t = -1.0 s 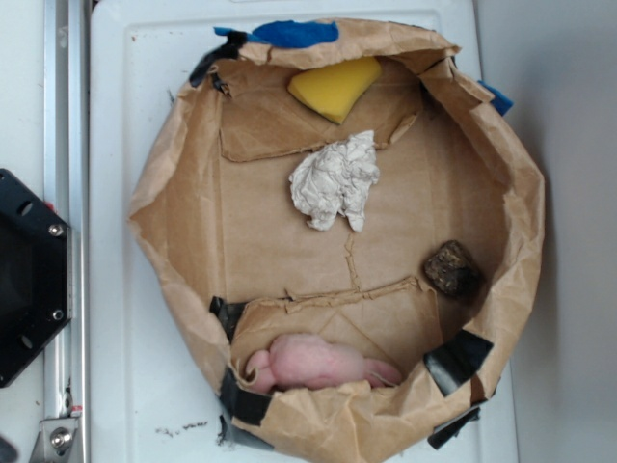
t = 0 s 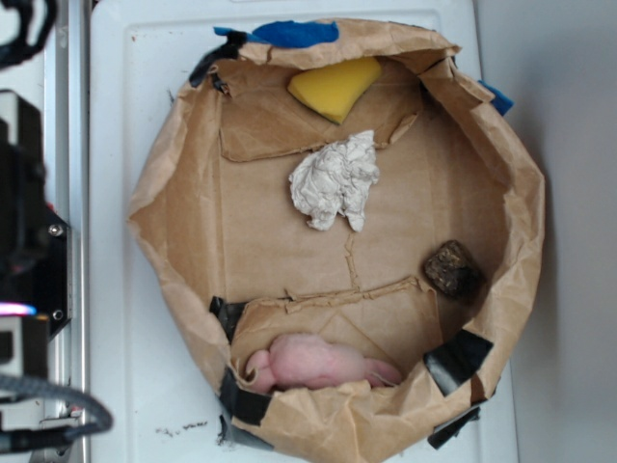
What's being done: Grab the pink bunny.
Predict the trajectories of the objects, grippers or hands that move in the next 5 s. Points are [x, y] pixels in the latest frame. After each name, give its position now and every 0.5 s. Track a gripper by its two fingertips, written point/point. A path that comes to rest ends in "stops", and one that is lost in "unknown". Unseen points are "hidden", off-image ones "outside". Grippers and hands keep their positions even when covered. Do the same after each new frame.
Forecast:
robot's right gripper: [34, 194]/[30, 356] [183, 145]/[193, 283] [366, 127]/[383, 244] [337, 259]/[323, 372] [341, 270]/[329, 383] [307, 255]/[290, 360] [295, 235]/[279, 331] [317, 188]/[315, 283] [341, 224]/[335, 318] [365, 285]/[353, 382] [367, 335]/[351, 434]

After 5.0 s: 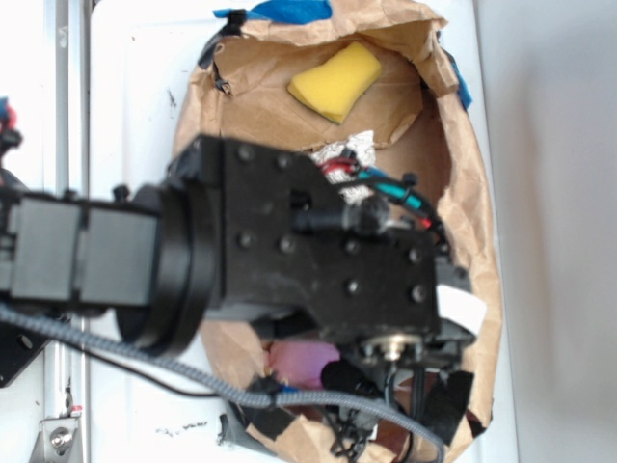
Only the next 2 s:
pink plush bunny: [321, 366] [321, 366] [326, 372] [292, 318] [259, 263]
yellow sponge: [335, 83] [335, 83] [335, 83] [326, 87] [316, 91]
robot's right gripper: [367, 335]/[351, 434] [339, 356]/[322, 453] [336, 367]/[324, 454] [323, 371]/[314, 434] [290, 298]/[281, 362]

